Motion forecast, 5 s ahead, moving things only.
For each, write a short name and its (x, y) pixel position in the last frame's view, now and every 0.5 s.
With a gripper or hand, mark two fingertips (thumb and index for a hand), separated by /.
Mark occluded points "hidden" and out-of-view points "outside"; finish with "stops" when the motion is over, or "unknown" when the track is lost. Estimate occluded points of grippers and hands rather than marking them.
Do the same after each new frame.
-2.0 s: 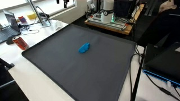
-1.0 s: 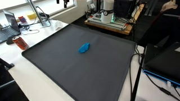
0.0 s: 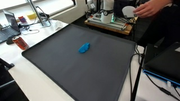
white dough scraper: (130, 12) (106, 6) (85, 1) (85, 0) (84, 0) hidden (86, 2) (92, 5) (95, 10) (100, 16) (101, 20)
human hand: (136, 8)/(133, 11) (109, 4)/(108, 7) (85, 1)/(86, 2) (85, 0)/(86, 2) (82, 1)/(83, 4) outside outside outside outside outside outside
gripper: (75, 5)/(86, 4) outside outside outside outside outside (82, 1)/(82, 1) (94, 9)/(95, 9) (93, 9)/(93, 9) (105, 12)/(106, 12) (105, 15)/(105, 16)

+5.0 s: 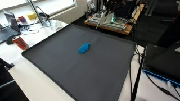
white dough scraper: (101, 20) (99, 32) (93, 42) (89, 47) (88, 50) (87, 53) (85, 55) (85, 53) (85, 49) (84, 43) (80, 38)
gripper: (105, 15)/(105, 16) (101, 28)/(102, 29) (95, 39)/(96, 40) (93, 44)/(93, 44) (92, 44)/(92, 45) (91, 50)/(92, 50) (88, 52)/(89, 53) (87, 50)/(88, 51) (86, 45)/(87, 45) (84, 39)/(84, 40) (80, 35)/(80, 35)

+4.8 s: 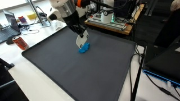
white dough scraper: (82, 39) (77, 36) (72, 34) (71, 32) (71, 31) (73, 30) (74, 30) (76, 29) (72, 27) (68, 25) (66, 25)
gripper: (81, 37)/(82, 37) (76, 33)/(76, 33) (70, 31)/(71, 31) (71, 31)/(71, 31) (69, 29)/(70, 29) (71, 26)/(71, 26) (71, 29)/(72, 28) (75, 28)/(75, 28) (76, 27)/(76, 26) (69, 23)/(69, 23) (61, 24)/(61, 23)

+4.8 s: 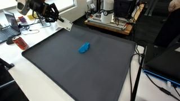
white dough scraper: (65, 24) (66, 27) (67, 30) (80, 30) (83, 30) (88, 34) (88, 40) (88, 43) (87, 45) stops
gripper: (63, 23)/(64, 22) (60, 26)/(60, 26) (66, 27)/(67, 27) (80, 27)/(80, 27) (82, 27)/(82, 27) (86, 31)/(86, 31) (86, 37)/(87, 37) (85, 40)/(86, 40) (85, 41)/(85, 41) (85, 42)/(85, 42) (84, 42)/(84, 41)

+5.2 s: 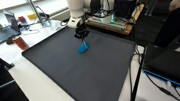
white dough scraper: (85, 44) (82, 42) (78, 38) (77, 33) (80, 32) (83, 31) (85, 31) (88, 33) (89, 35) (87, 37) (85, 40)
gripper: (83, 41)/(83, 41) (79, 39)/(80, 39) (75, 35)/(76, 35) (75, 29)/(75, 29) (79, 28)/(79, 28) (82, 27)/(82, 27) (85, 27)/(85, 27) (87, 29)/(87, 29) (88, 33)/(89, 32) (86, 35)/(87, 35) (83, 37)/(84, 37)

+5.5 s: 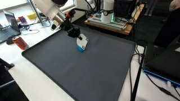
white dough scraper: (82, 42) (81, 40) (79, 37) (77, 35) (75, 33) (75, 33) (75, 34) (76, 34) (76, 34) (76, 34) (77, 35)
gripper: (81, 39)/(81, 39) (80, 38)/(80, 38) (78, 35)/(78, 35) (75, 32)/(75, 32) (75, 31)/(76, 31) (75, 31)/(75, 31) (75, 32)/(75, 32) (76, 32)/(76, 32) (75, 32)/(75, 32) (77, 32)/(77, 32) (78, 33)/(78, 33)

